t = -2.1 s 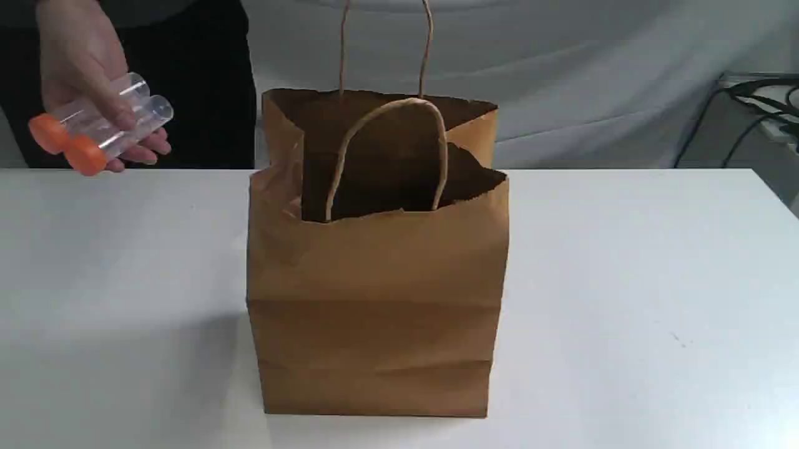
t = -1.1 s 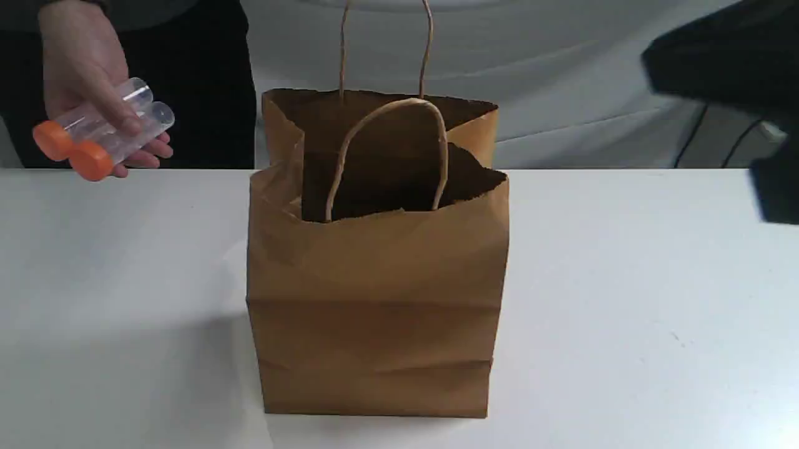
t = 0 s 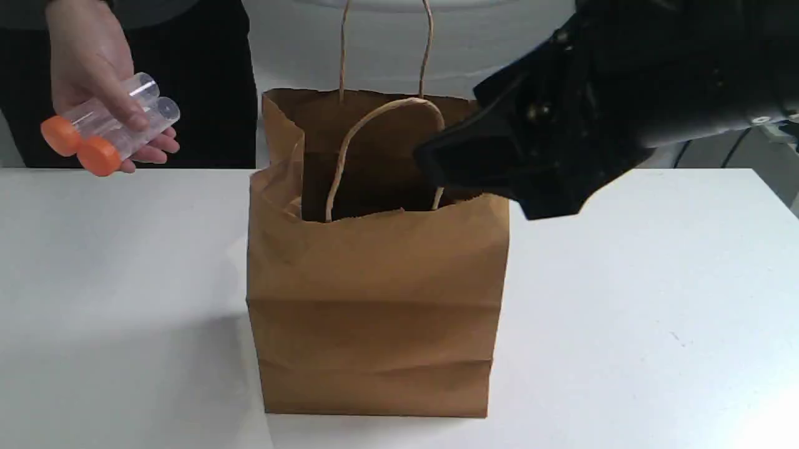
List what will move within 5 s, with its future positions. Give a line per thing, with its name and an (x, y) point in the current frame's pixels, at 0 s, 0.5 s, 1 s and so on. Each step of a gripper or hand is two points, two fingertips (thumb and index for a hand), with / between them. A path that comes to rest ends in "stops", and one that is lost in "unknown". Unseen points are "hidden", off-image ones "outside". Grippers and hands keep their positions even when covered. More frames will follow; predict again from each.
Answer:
clear tube with orange cap: (99, 114) (99, 114) (97, 114) (95, 115) (98, 117) (92, 117) (87, 111) (126, 88) (162, 67) (177, 51) (224, 17)
clear tube with orange cap: (127, 136) (128, 136) (126, 136) (124, 137) (127, 139) (121, 140) (116, 132) (157, 108) (195, 86) (210, 70) (247, 32)
left gripper: outside outside outside outside outside outside (224, 76)/(234, 60) (287, 93)/(297, 77) (307, 110)/(316, 95) (308, 121)/(316, 109) (307, 117)/(314, 105)
right gripper: (421, 165)/(474, 92) (420, 148)/(453, 102) (419, 137)/(439, 109) (419, 137)/(439, 109) (418, 145)/(437, 117) (417, 156)/(433, 130) (417, 156)/(433, 130) (412, 170)/(426, 145) (413, 185)/(425, 159) (410, 187)/(425, 161) (402, 112)/(416, 85)
human hand: (141, 126)/(175, 133) (142, 127)/(176, 134) (139, 128)/(174, 135) (137, 128)/(172, 135) (140, 130)/(174, 136) (134, 132)/(169, 135) (129, 125)/(165, 129) (171, 99)/(200, 107) (205, 77)/(230, 94) (216, 62)/(238, 81) (249, 27)/(271, 52)

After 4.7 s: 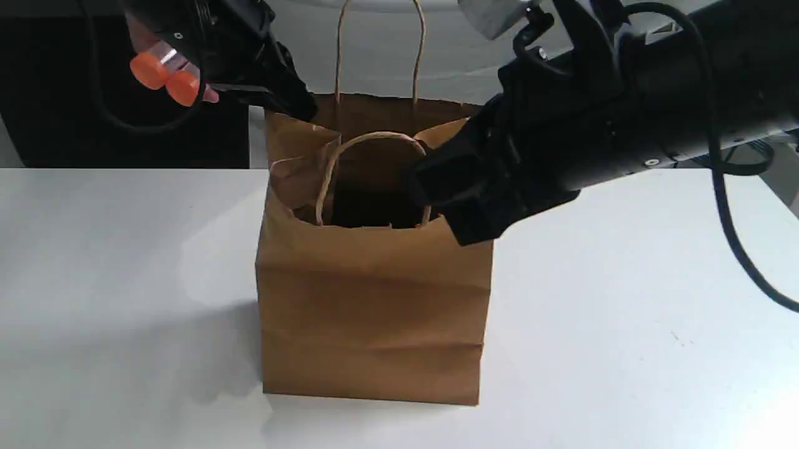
brown paper bag: (375, 247) (397, 244) (410, 226) (423, 208) (402, 228) (381, 248) (386, 224) (391, 263) (393, 292) (388, 297) (388, 297)
clear tube with orange cap: (185, 44) (250, 0) hidden hidden hidden hidden hidden hidden hidden hidden hidden
clear tube with orange cap: (217, 62) (267, 12) hidden hidden hidden hidden hidden hidden hidden hidden hidden
left gripper: (308, 121)/(316, 109) (306, 115)/(313, 102) (298, 97)/(306, 85) (291, 80)/(300, 67) (285, 75)/(294, 62) (280, 70)/(288, 57) (290, 59)/(298, 41) (303, 65)/(311, 48) (313, 71)/(322, 54) (304, 66)/(313, 47) (251, 26)/(260, 6)
right gripper: (407, 187)/(423, 161) (398, 62)/(412, 34) outside outside outside outside (436, 15)/(447, 0) (452, 84)/(467, 63) (456, 141)/(483, 109) (448, 153)/(502, 98) (531, 135)/(583, 70)
human hand: (221, 54)/(242, 72) (268, 10)/(291, 39) outside outside outside outside (197, 65)/(211, 75) outside outside outside outside

